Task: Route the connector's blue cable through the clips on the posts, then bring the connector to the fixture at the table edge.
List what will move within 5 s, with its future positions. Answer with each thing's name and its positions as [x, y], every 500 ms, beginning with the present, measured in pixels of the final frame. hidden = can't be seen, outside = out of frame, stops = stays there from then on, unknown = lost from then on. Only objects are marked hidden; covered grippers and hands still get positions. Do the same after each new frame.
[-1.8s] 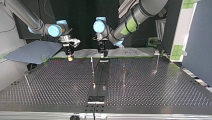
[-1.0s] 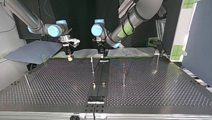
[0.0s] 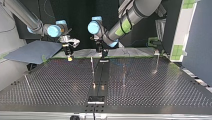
black connector: [72, 58] [72, 58] [72, 59] [71, 60] [70, 61] stops
robot's left gripper: [101, 56] [101, 59] [103, 61] [103, 62] [102, 65] [103, 66] [102, 65] [100, 63] [100, 61] [96, 59] [95, 57]
robot's right gripper: [71, 58] [71, 59] [70, 60] [70, 61] [68, 62] stops

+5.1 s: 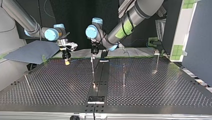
robot's left gripper: [94, 57] [94, 56] [91, 55] [90, 55] [91, 54] [92, 52] [95, 51] [96, 51] [101, 47] [107, 42] [113, 34]

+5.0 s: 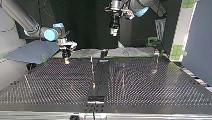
black connector: [70, 61] [64, 63] [56, 67] [44, 68] [36, 66] [31, 66] [27, 67] [27, 68] [30, 69] stops
thin blue cable: [114, 65] [111, 64] [106, 62] [101, 60] [96, 59] [94, 59] stops
robot's left gripper: [113, 34] [118, 29] [123, 22] [123, 22] [123, 22] [124, 22] stops
robot's right gripper: [68, 61] [62, 64] [54, 68] [43, 68] [35, 66] [25, 65] [23, 67] [27, 68] [30, 70] [27, 69] [26, 70]

